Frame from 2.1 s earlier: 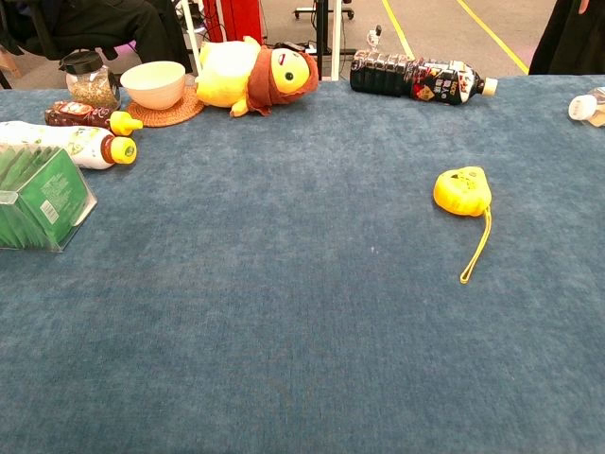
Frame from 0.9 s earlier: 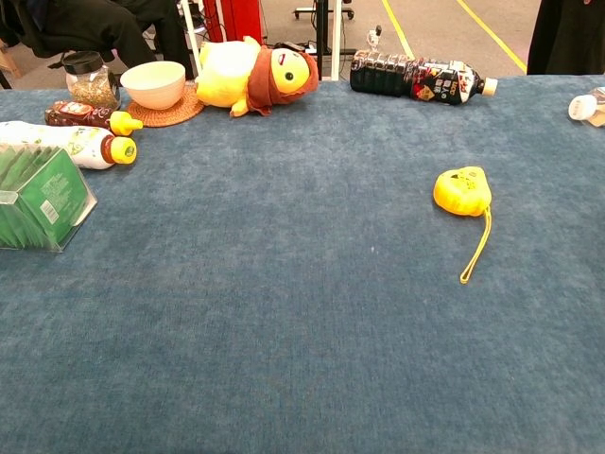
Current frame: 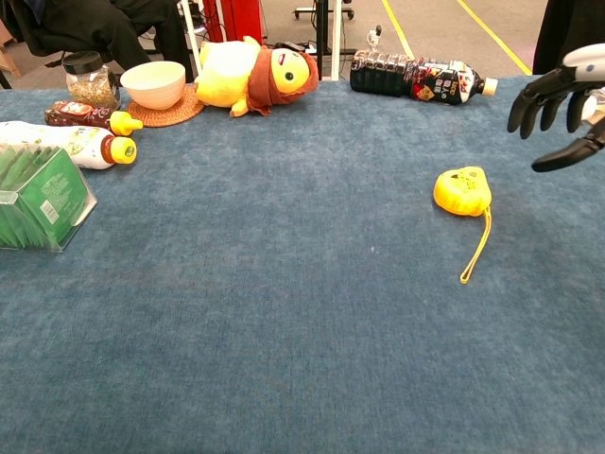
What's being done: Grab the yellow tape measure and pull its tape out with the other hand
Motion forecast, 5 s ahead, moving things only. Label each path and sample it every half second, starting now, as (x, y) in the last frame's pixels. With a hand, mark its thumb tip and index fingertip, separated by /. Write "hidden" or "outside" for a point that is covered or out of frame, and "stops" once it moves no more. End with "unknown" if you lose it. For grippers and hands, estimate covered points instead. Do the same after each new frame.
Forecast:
yellow tape measure: (463, 192) (463, 192) (463, 192) (463, 192) (463, 192) (451, 197) (439, 205) stops
right robot hand: (534, 166)/(511, 131) (486, 151)/(487, 151) (488, 160)/(494, 158) (484, 166)/(494, 163) (475, 174)/(486, 170) (447, 177)/(458, 173) (418, 184)/(427, 178) (430, 192)/(423, 164) (440, 212)/(426, 172) (445, 224)/(431, 183) (443, 226)/(431, 186)

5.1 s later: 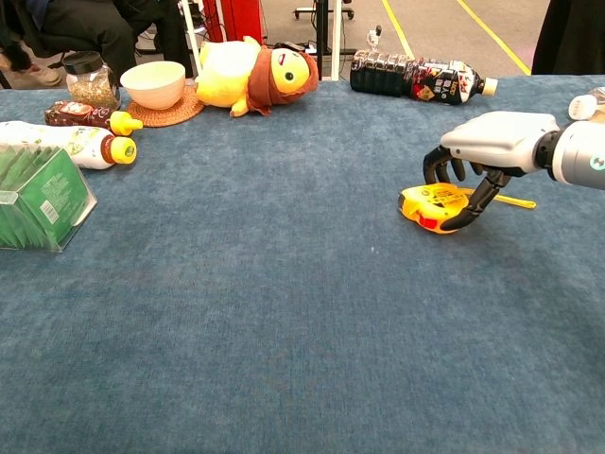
yellow tape measure: (435, 207) (433, 208) (432, 203) (435, 187) (451, 167) (456, 161) (454, 161) (458, 156) (457, 149) (440, 148) (422, 152)
left robot hand: outside outside outside outside (61, 140)/(69, 110) (149, 137)/(157, 107) (272, 140)/(281, 111) (333, 138)/(336, 117) (369, 125)/(360, 111) (387, 113)/(371, 102) (382, 118)/(367, 108)
right robot hand: (442, 226)/(431, 186) (435, 229)/(428, 188) (431, 224)/(427, 183) (436, 208)/(431, 164) (453, 191)/(446, 141) (460, 186)/(452, 134) (460, 187)/(451, 132) (463, 183)/(455, 128) (463, 177)/(453, 121) (450, 178)/(435, 119) (432, 182)/(416, 122)

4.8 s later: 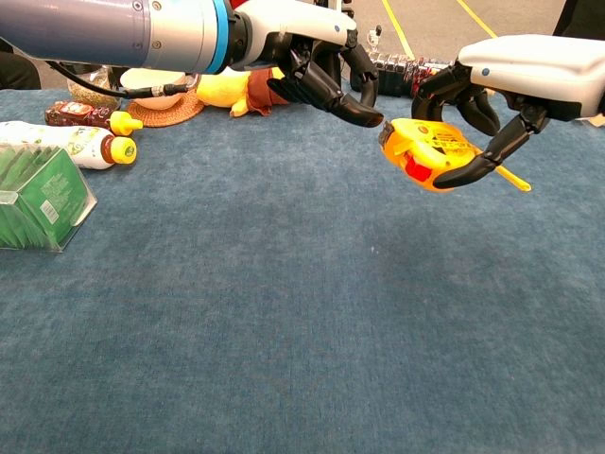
yellow tape measure: (425, 152) (415, 152) (408, 150) (410, 146) (416, 141) (419, 135) (420, 130) (426, 129) (446, 132) (471, 144) (493, 149)
left robot hand: (381, 118)/(366, 108) (385, 119)/(370, 110) (391, 118)/(374, 110) (390, 116)/(375, 108) (385, 113)/(372, 106) (382, 113)/(370, 106) (378, 114)/(369, 106) (378, 112)/(369, 103) (355, 110)/(345, 101) (312, 119)/(303, 107) (252, 125)/(245, 115)
right robot hand: (436, 183)/(420, 123) (424, 181)/(408, 122) (416, 179)/(401, 119) (417, 174)/(403, 117) (423, 168)/(410, 112) (425, 160)/(414, 106) (425, 155)/(416, 100) (432, 154)/(423, 100) (452, 157)/(441, 103) (479, 170)/(464, 117) (500, 174)/(486, 123)

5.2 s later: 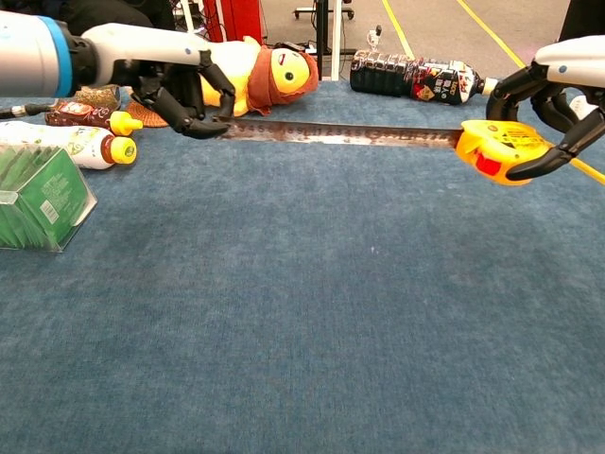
yellow tape measure: (502, 150) (520, 153) (517, 152) (493, 148) (476, 146) (480, 151) (490, 177) (489, 206) (480, 216) stops
left robot hand: (227, 128)/(220, 118) (173, 121)/(166, 114) (173, 117)/(166, 110) (231, 119)/(225, 112) (289, 135)/(287, 126) (289, 115)/(290, 107) (215, 81)/(219, 75) (130, 64)/(135, 62) (94, 63)/(96, 67) outside outside
right robot hand: (509, 175)/(494, 124) (527, 177)/(512, 126) (523, 177)/(509, 125) (499, 174)/(485, 122) (483, 171)/(471, 119) (487, 174)/(477, 124) (496, 199)/(486, 151) (502, 223)/(481, 169) (519, 196)/(502, 145) outside outside

